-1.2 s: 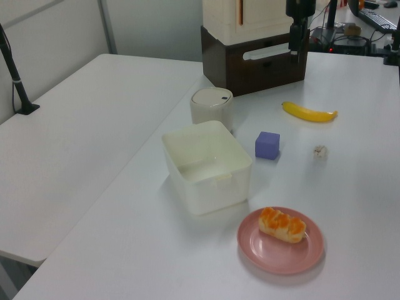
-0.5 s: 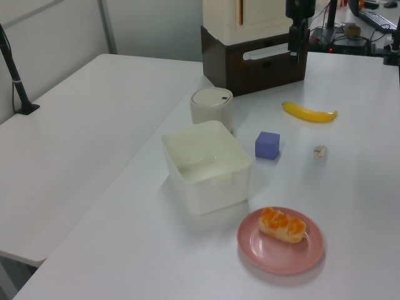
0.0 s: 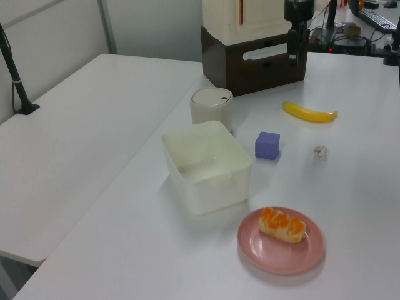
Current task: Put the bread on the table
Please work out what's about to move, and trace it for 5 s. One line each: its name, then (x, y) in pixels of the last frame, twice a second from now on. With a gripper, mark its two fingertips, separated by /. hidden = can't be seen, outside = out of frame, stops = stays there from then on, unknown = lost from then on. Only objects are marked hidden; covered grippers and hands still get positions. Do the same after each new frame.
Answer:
orange-topped bread roll: (282, 225) (282, 225) (282, 225) (282, 225) (282, 225) (282, 225) (282, 225) (283, 215) (284, 183) (284, 155) (282, 158)
gripper: (299, 54)/(293, 66) (299, 56)/(294, 68) (300, 61)/(294, 73) (302, 74)/(298, 88) (299, 110)/(294, 128) (293, 171)/(284, 194) (292, 207)/(282, 232) (286, 219)/(280, 235) (290, 181)/(288, 187) (287, 142)/(285, 148) (289, 131)/(282, 150)

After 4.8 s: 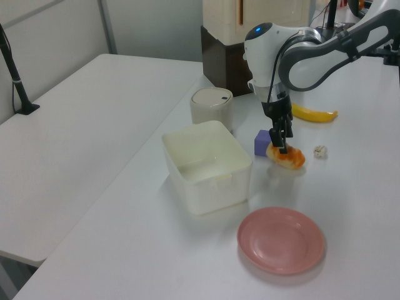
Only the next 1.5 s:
gripper: (290, 137)/(285, 152) (286, 108)/(279, 125) (296, 61)/(287, 75) (295, 62)/(287, 75)

